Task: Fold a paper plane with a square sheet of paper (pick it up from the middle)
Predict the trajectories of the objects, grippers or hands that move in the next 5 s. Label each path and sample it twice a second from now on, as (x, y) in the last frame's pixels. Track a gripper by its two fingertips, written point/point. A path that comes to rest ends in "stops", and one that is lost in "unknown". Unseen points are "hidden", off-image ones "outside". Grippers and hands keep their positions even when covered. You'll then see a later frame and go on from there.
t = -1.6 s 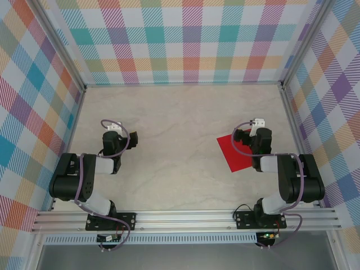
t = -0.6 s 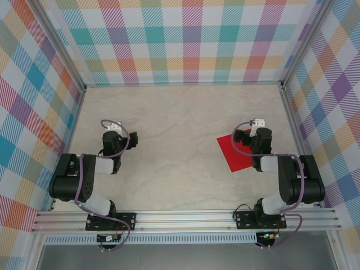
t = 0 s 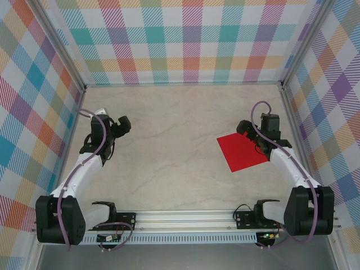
red square paper sheet: (243, 150) (236, 149) (228, 148) (221, 149) (216, 150) (213, 154) (208, 161) stops
robot's left gripper: (106, 128)/(125, 120) (108, 141)/(126, 132) (110, 141)/(128, 133) (111, 145)/(129, 136) (115, 145)/(133, 136) (116, 147)/(133, 138) stops
robot's right gripper: (242, 126)/(258, 135) (226, 143)/(242, 153) (219, 148)/(235, 158) (194, 150)/(211, 158) (197, 144)/(216, 146) (196, 151)/(215, 156) (196, 154)/(215, 158) (197, 159)/(216, 161) (197, 159)/(216, 162) (200, 160)/(215, 162) (201, 160)/(214, 161)

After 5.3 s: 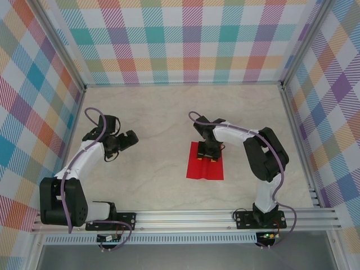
red square paper sheet: (205, 161) (181, 148) (185, 152) (188, 156) stops
robot's left gripper: (117, 150)/(134, 141) (136, 151)/(150, 142) (149, 152)/(163, 145) (151, 153)/(166, 146) (159, 152)/(171, 146) (162, 150)/(172, 144) (164, 150)/(172, 146) (165, 151)/(172, 147) (167, 153)/(174, 149) stops
robot's right gripper: (201, 159)/(210, 160) (180, 145)/(183, 147) (185, 152)/(189, 153) (189, 153)/(198, 155) (189, 153)/(199, 156) (188, 154)/(199, 156) stops

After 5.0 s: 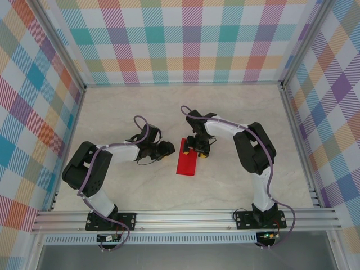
robot's left gripper: (169, 154)/(174, 151) (172, 154)/(176, 152) (180, 155)/(180, 155) (182, 157)/(182, 157) (181, 157)/(181, 157) stops
robot's right gripper: (187, 156)/(200, 158) (187, 156)/(200, 159) (187, 156)/(200, 159) (188, 156)/(200, 159) (187, 154)/(199, 157) (188, 145)/(200, 149) (185, 152)/(188, 153) (188, 158)/(190, 158) (189, 151)/(198, 154) (190, 153)/(198, 155) (191, 154)/(198, 156)

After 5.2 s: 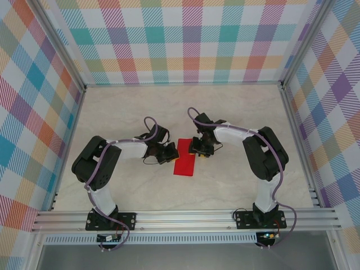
robot's left gripper: (178, 158)/(178, 158) (177, 158)/(177, 158) (176, 155)/(176, 155) (179, 155)/(179, 155) (179, 156)/(179, 156) (179, 156)/(179, 156) (175, 151)/(175, 151) (175, 151)/(175, 151) (180, 154)/(180, 154) stops

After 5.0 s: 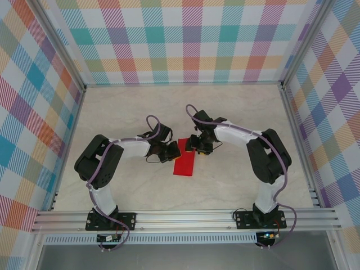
robot's right gripper: (188, 151)/(198, 153) (186, 150)/(188, 151) (185, 157)/(187, 157) (189, 159)/(191, 159) (195, 153)/(195, 154) (187, 153)/(187, 153) (197, 151)/(197, 151) (186, 146)/(186, 146) (190, 147)/(190, 147) (199, 140)/(199, 140) (191, 146)/(191, 146)

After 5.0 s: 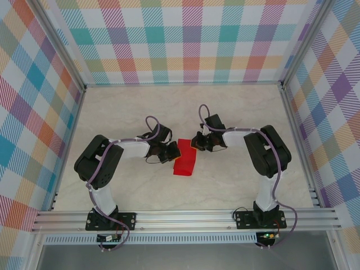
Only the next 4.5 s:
robot's left gripper: (179, 158)/(179, 158) (179, 158)/(179, 158) (179, 158)/(179, 158) (179, 158)/(179, 158) (179, 159)/(179, 159) (179, 159)/(179, 159) (179, 158)/(179, 158) (179, 158)/(179, 158) (178, 156)/(178, 156) (167, 150)/(168, 150)
robot's right gripper: (191, 146)/(191, 146) (198, 139)/(198, 139) (189, 154)/(189, 154) (189, 163)/(189, 163) (190, 168)/(190, 168) (194, 173)/(194, 173) (187, 170)/(187, 170) (193, 176)/(193, 176) (193, 166)/(193, 166) (181, 169)/(181, 169)

